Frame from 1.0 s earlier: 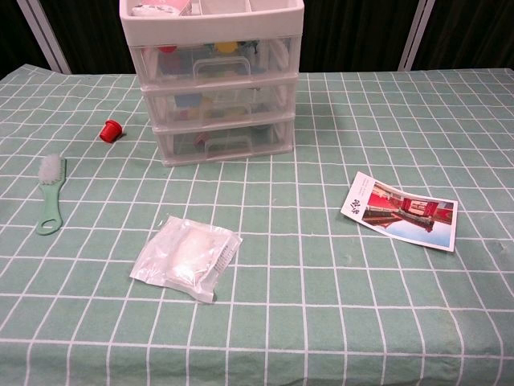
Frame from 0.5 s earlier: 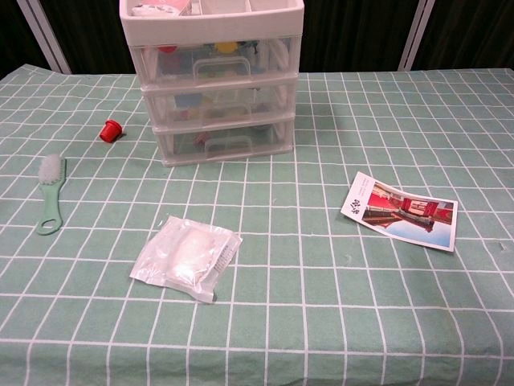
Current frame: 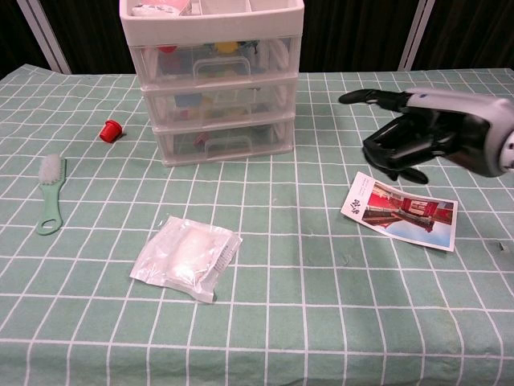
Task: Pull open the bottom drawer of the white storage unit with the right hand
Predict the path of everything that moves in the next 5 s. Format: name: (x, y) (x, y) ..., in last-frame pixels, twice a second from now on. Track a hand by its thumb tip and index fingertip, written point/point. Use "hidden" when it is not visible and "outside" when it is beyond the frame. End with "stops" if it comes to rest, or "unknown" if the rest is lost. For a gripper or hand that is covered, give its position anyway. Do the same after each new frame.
clear plastic drawer: (225, 132) (225, 132) (225, 132) (225, 132) (224, 134) (222, 138) (222, 138) (222, 138) (223, 142) (226, 161) (230, 176)
yellow cube: hidden hidden hidden hidden hidden hidden hidden hidden hidden (200, 136) (203, 152)
right robot hand: (426, 180)/(340, 100) (264, 190)/(235, 135) (245, 197)/(220, 148) (240, 199)/(210, 151) (242, 203)/(206, 157) (257, 208)/(207, 166) (308, 177)/(232, 133) (316, 169)/(237, 133) (319, 173)/(243, 136) (342, 195)/(251, 162) (364, 215)/(259, 181)

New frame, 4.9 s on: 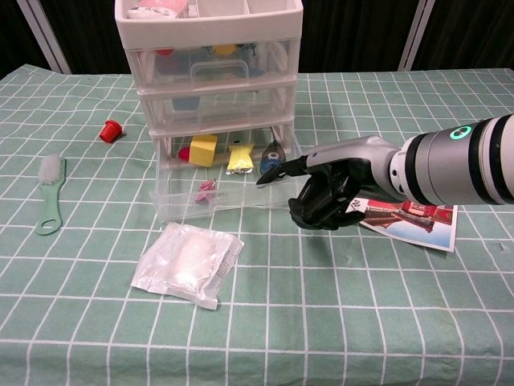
yellow cube: (203, 150) (204, 156) (204, 156) (204, 156) (204, 156) hidden hidden (184, 156) (257, 155) (284, 222) (296, 233)
right robot hand: (362, 216)/(258, 183) (373, 208)/(262, 172) (287, 165)/(216, 105) (246, 163)/(180, 139) (220, 162)/(168, 158) (218, 164)/(178, 159) (214, 165)/(185, 159) (201, 163)/(166, 154) (274, 158)/(238, 148) (304, 221)/(258, 205) (329, 207)/(238, 158)

